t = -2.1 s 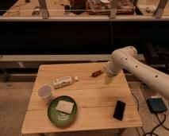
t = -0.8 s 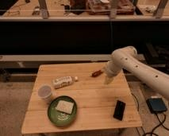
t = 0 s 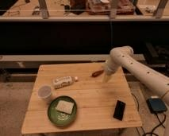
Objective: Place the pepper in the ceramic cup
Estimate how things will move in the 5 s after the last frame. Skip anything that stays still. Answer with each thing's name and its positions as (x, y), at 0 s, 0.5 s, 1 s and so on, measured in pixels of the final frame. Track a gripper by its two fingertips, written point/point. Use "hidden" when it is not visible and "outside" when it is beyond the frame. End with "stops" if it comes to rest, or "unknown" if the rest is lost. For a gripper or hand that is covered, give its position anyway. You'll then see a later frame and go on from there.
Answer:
robot's right gripper: (103, 82)/(99, 70) (102, 82)/(98, 70) (101, 82)/(97, 70) (100, 81)/(97, 71) (99, 81)/(96, 71) (99, 78)/(95, 65) (97, 76)/(93, 63) (98, 77)/(94, 65) (98, 78)/(94, 66) (96, 76)/(93, 68) (95, 75)/(92, 68)

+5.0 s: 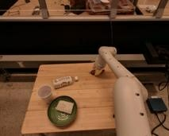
dark red pepper: (97, 72) (97, 73) (97, 74) (97, 74) (97, 74) (97, 74) (96, 74) (96, 75) (95, 75) (94, 75) (93, 74)
robot's right gripper: (95, 75)/(92, 68) (93, 71)/(91, 67) (94, 72)/(92, 64) (95, 75)/(94, 63) (95, 77)/(93, 65) (94, 76)/(94, 70) (93, 74)/(93, 73) (93, 74)/(93, 73) (93, 77)/(92, 72) (94, 79)/(92, 70) (93, 79)/(91, 71)

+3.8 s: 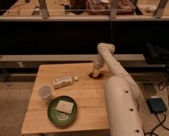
dark red pepper: (96, 76) (95, 75) (94, 75) (93, 74) (92, 73) (91, 73) (90, 72) (89, 72) (88, 71) (83, 72) (78, 74)
robot's right gripper: (93, 75)/(92, 72) (94, 79)/(92, 70) (94, 79)/(91, 70) (93, 79)/(91, 72) (92, 76)/(92, 73) (92, 77)/(91, 73) (91, 74)/(90, 72) (89, 74)/(88, 71) (86, 73)/(84, 71) (82, 74)/(80, 71) (77, 75)/(75, 72)

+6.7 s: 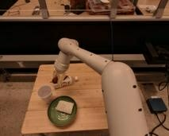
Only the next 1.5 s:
dark red pepper: (59, 79) (55, 80) (60, 78) (52, 77)
robot's right gripper: (57, 83)/(54, 81) (53, 84)/(50, 81) (57, 82)/(54, 79) (49, 80)/(46, 77)

